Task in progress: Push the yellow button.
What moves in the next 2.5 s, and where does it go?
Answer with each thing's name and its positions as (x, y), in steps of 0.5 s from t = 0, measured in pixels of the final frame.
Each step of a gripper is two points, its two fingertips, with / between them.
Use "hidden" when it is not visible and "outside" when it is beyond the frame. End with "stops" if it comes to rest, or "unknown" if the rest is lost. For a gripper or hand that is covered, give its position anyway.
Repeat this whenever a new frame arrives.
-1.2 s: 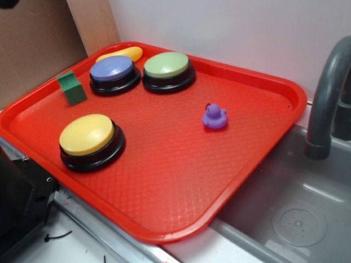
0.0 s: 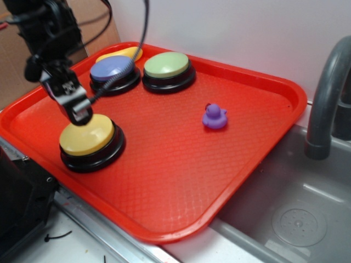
robot's right gripper: (68, 98)/(87, 115) (88, 121)/(106, 141) (88, 121)/(107, 140) (64, 89)/(84, 102) (55, 71)/(77, 81) (47, 50)/(70, 58)

